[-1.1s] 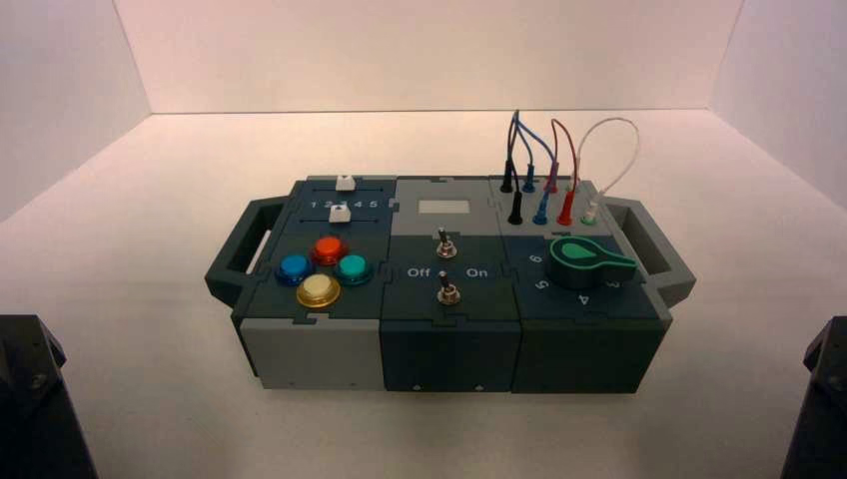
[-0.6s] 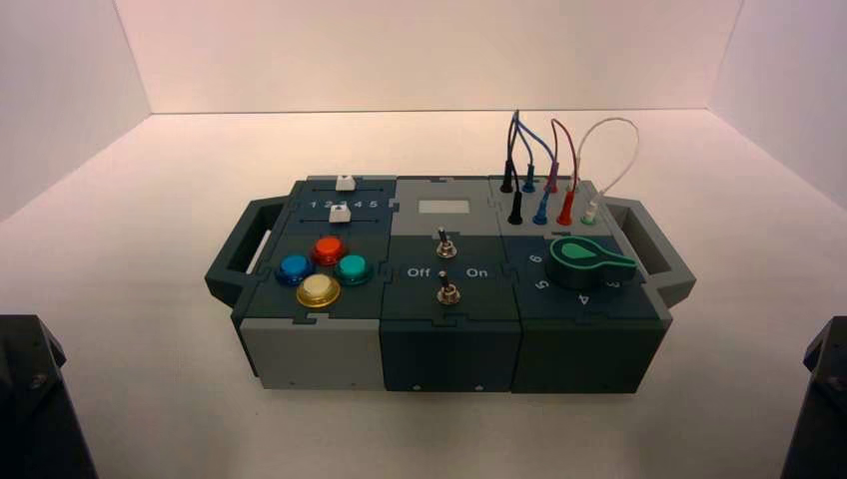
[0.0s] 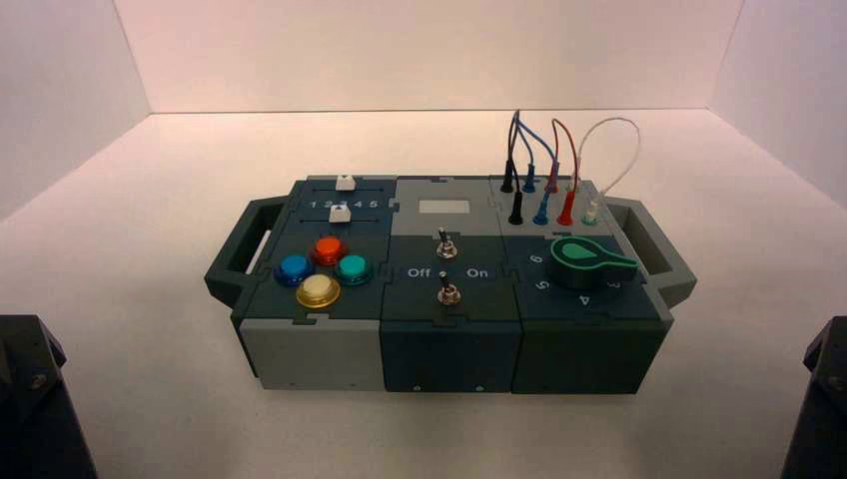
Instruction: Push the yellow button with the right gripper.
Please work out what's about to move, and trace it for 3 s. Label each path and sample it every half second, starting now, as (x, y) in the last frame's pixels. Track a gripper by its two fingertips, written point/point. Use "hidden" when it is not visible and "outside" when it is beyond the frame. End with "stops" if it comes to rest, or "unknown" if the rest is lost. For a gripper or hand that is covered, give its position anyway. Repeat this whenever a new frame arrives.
left gripper: outside outside (175, 31)/(182, 23) (145, 40)/(152, 32) (144, 42)/(151, 34) stops
right gripper: outside outside (391, 97)/(400, 103) (330, 205)/(340, 209) (318, 230)/(328, 232) (306, 255)/(317, 256) (296, 275)/(307, 275)

